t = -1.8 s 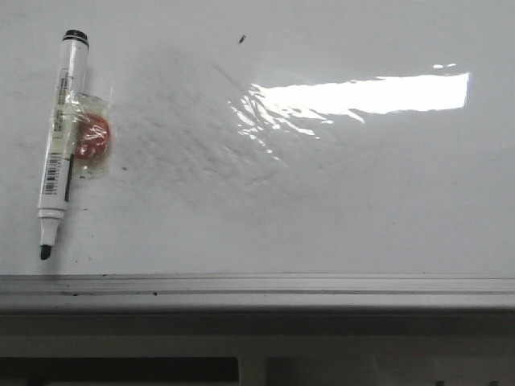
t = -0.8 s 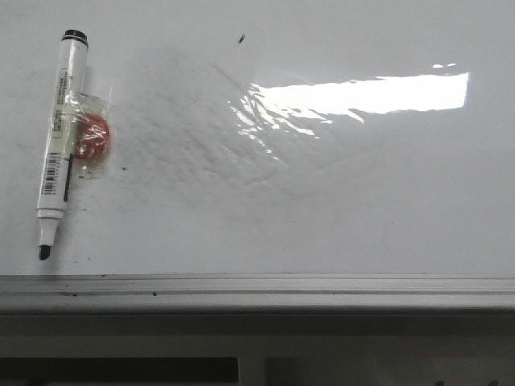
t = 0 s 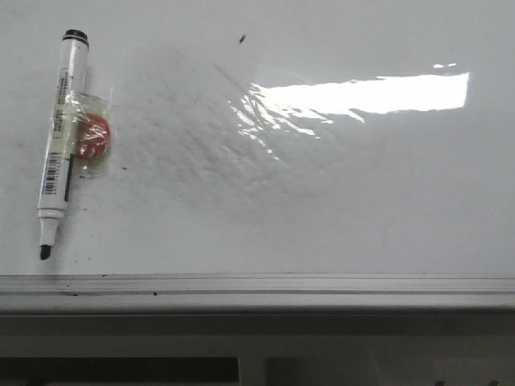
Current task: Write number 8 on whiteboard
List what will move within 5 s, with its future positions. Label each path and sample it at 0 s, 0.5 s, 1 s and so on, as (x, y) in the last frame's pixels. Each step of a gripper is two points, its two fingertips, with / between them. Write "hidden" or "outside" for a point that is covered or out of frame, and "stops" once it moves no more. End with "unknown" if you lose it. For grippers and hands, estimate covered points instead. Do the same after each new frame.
white marker with taped red magnet: (68, 138) (68, 138) (68, 138) (68, 138) (68, 138) (68, 138) (69, 138) (92, 138) (171, 92) (172, 92) (187, 85)
left gripper: outside outside outside outside outside (71, 156)/(39, 146) (89, 172)/(50, 163) (91, 187)/(68, 175) (151, 165)/(130, 130) (155, 162)/(133, 127) (133, 137)/(111, 102)
right gripper: outside outside outside outside outside outside outside outside (332, 24)/(388, 37) (214, 42)/(285, 43) (157, 42)/(237, 35)

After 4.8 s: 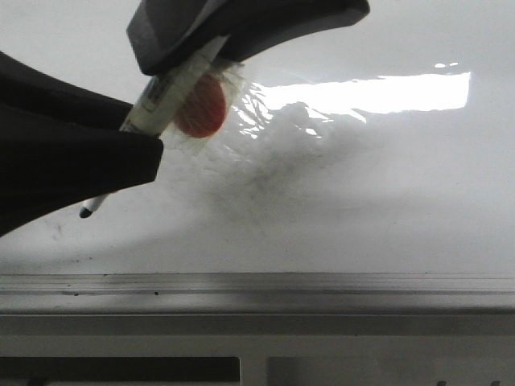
white marker with taped red magnet: (172, 92) (209, 76) (275, 0) (285, 0) (296, 0) (246, 4) (159, 14) (148, 29) (133, 50) (88, 127) (88, 133)
left gripper: (157, 161)/(135, 125) (97, 101)/(75, 66) outside outside outside outside (117, 109)/(92, 80) (149, 115)/(122, 88) (135, 130)/(110, 107) (94, 186)/(73, 176) (102, 185)/(66, 183)
right gripper: (143, 53)/(224, 47) (179, 26)/(256, 18) outside outside outside outside outside outside outside outside outside

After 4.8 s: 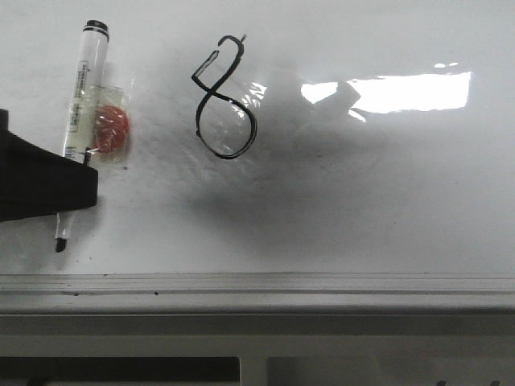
left gripper: (95, 187)/(71, 177) (113, 181)/(60, 191) (29, 117)/(14, 130) outside outside outside outside outside outside outside outside

